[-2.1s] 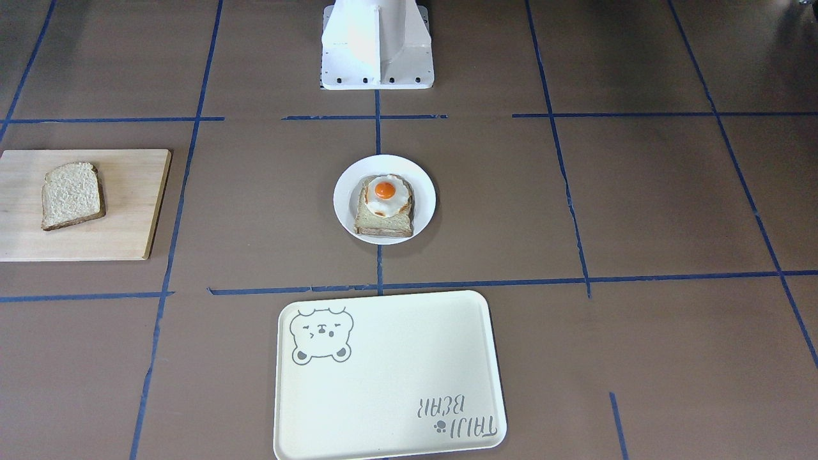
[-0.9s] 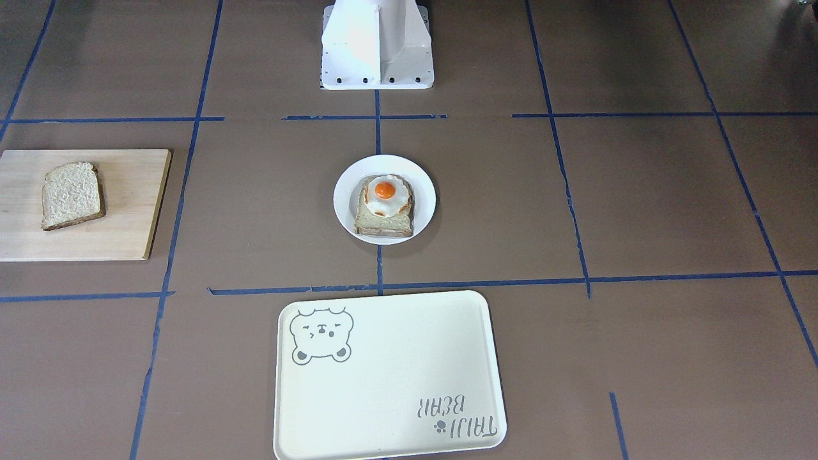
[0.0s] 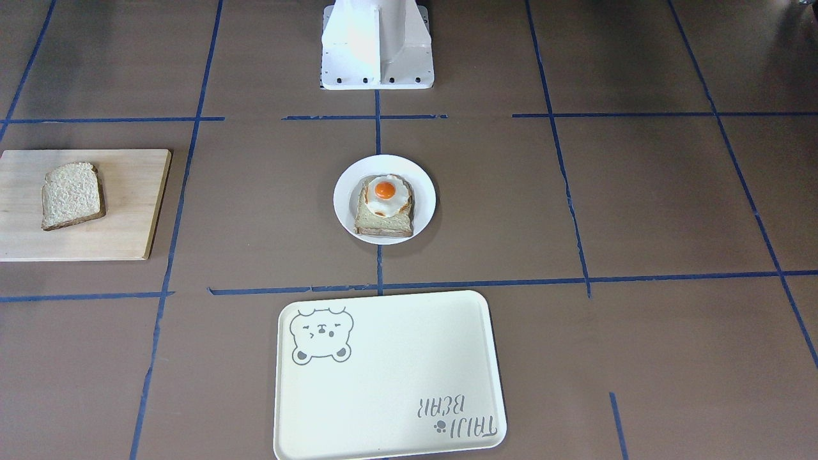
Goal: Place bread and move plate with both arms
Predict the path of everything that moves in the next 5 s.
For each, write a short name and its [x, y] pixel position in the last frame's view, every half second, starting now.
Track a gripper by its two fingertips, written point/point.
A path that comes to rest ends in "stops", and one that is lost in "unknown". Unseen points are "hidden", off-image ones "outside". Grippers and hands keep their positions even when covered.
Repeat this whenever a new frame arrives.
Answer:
plain bread slice: [73, 194] [73, 194] [73, 194] [73, 194] [73, 194] [73, 194] [73, 195] [72, 196] [72, 196] [76, 198] [112, 199]
robot's right gripper: outside [23, 179]/outside [52, 183]/[7, 190] [58, 197]/[16, 203] [58, 200]/[26, 204] [61, 197]/[30, 202] [62, 198]/[33, 202] [54, 200]/[45, 201] [50, 199]/[48, 199] [51, 198]/[49, 199] [60, 192]/[59, 193]

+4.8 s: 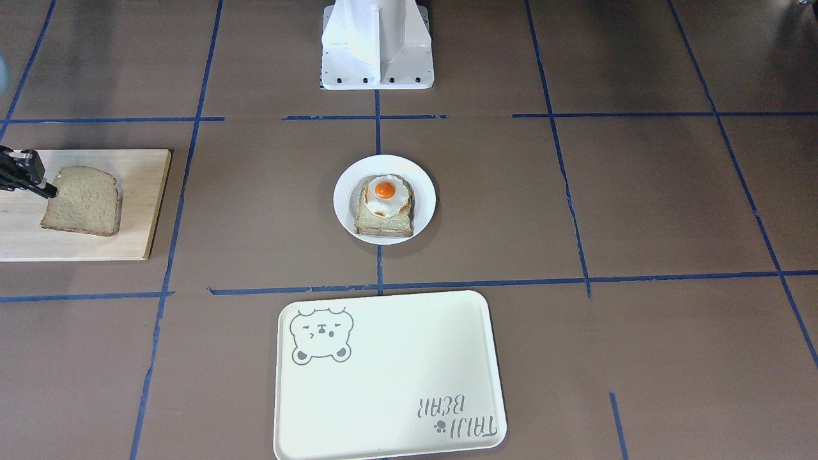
plain bread slice: [82, 201] [171, 196] [261, 192] [350, 187] [371, 190] [381, 194] stops
robot's left gripper: outside outside outside outside outside outside outside outside outside/[797, 174] [743, 200]/[701, 193] [662, 204]/[628, 195]
robot's right gripper: [55, 194]/[53, 194] [82, 197]/[81, 198] [173, 199]/[171, 200] [323, 180]/[321, 180] [365, 170]/[364, 171] [364, 182]/[363, 182] [363, 185]/[360, 186] [373, 178]/[346, 187] [341, 191]/[307, 202] [261, 232]/[217, 241] [192, 229]/[135, 238]

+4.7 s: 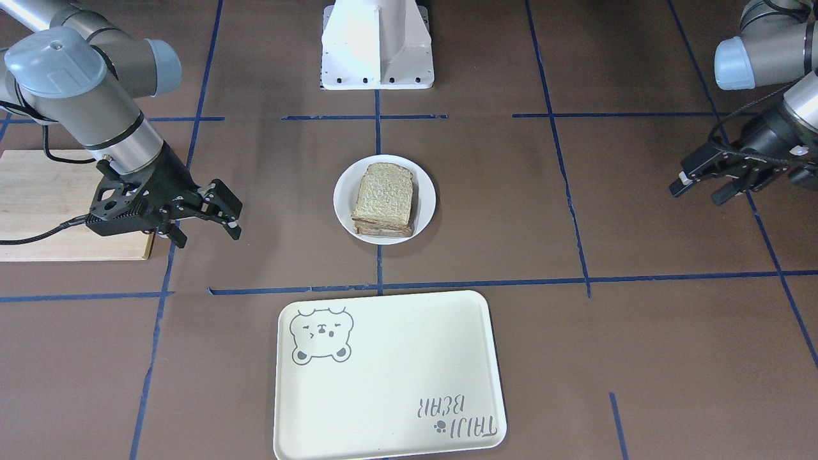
plain bread slice: [385, 195] [385, 195] [385, 195] [385, 195] [385, 195] [384, 196] [382, 197] [379, 197] [374, 198] [364, 196] [356, 195]
round white plate: [385, 199] [385, 199] [385, 199] [385, 199] [385, 199] [384, 199] [382, 200] [380, 200] [376, 200] [369, 198] [363, 195]
bread slice with fried egg: [385, 206] [385, 206] [385, 206] [385, 206] [385, 206] [384, 206] [382, 207] [380, 208] [376, 208] [369, 206] [362, 203]
robot's left gripper: [712, 202]/[673, 194] [621, 207]/[589, 200] [502, 204]/[470, 199] [458, 201]/[435, 197] [442, 198]/[423, 196] [433, 200]/[415, 197] [429, 199]/[415, 197] [426, 201]/[412, 200] [419, 198]/[413, 197] [407, 187]/[404, 187] [399, 182]/[397, 182]
robot's right gripper: [236, 235]/[186, 243] [164, 227]/[104, 239] [89, 216]/[28, 230] [72, 212]/[12, 226] [71, 211]/[11, 226] [71, 211]/[11, 226] [71, 211]/[11, 225] [70, 211]/[10, 225] [69, 211]/[8, 225] stops

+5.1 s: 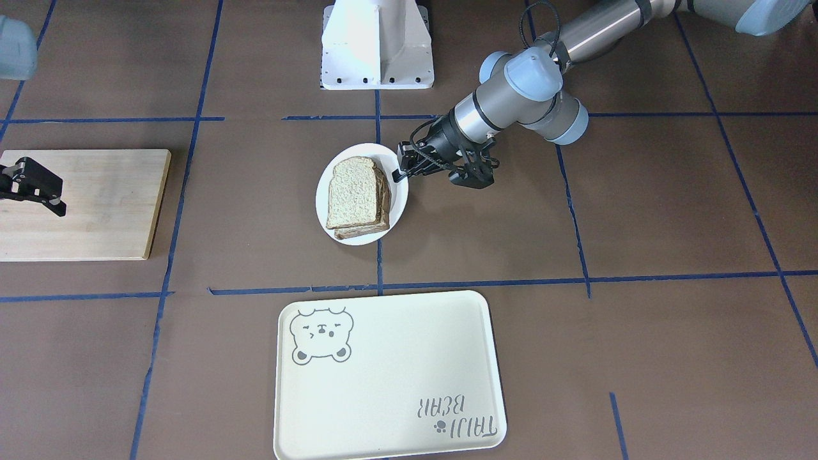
plain bread slice: [354, 194] [350, 209] [347, 224] [365, 293] [383, 362] [390, 382] [394, 384] stops
round white plate: [362, 194] [353, 208] [345, 222] [364, 286] [382, 351] [390, 372] [393, 377] stops
bread slice with fried egg: [360, 202] [357, 217] [353, 232] [371, 297] [389, 362] [396, 382] [400, 386] stops
robot's left gripper: [397, 181]/[395, 180] [391, 180]/[390, 179] [385, 202]/[384, 201] [381, 258]/[381, 259] [405, 320]/[404, 321] [411, 338]/[410, 339] [428, 339]/[413, 349] [495, 317]/[466, 335] [584, 274]/[542, 282] [699, 245]/[652, 246] outside/[779, 207]
robot's right gripper: [62, 212]/[1, 226] [59, 211]/outside [52, 210]/outside [36, 210]/outside [20, 212]/outside outside outside outside outside outside outside

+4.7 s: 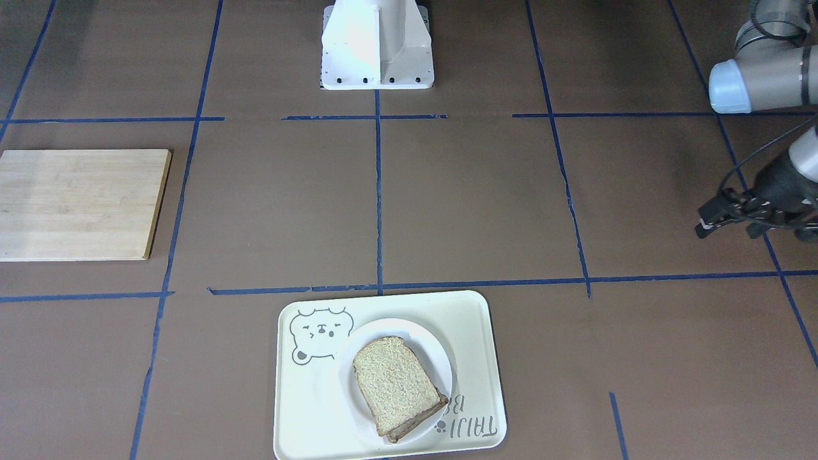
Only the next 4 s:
robot's left gripper: [748, 234]/[701, 234] outside/[813, 190] outside outside outside outside stops

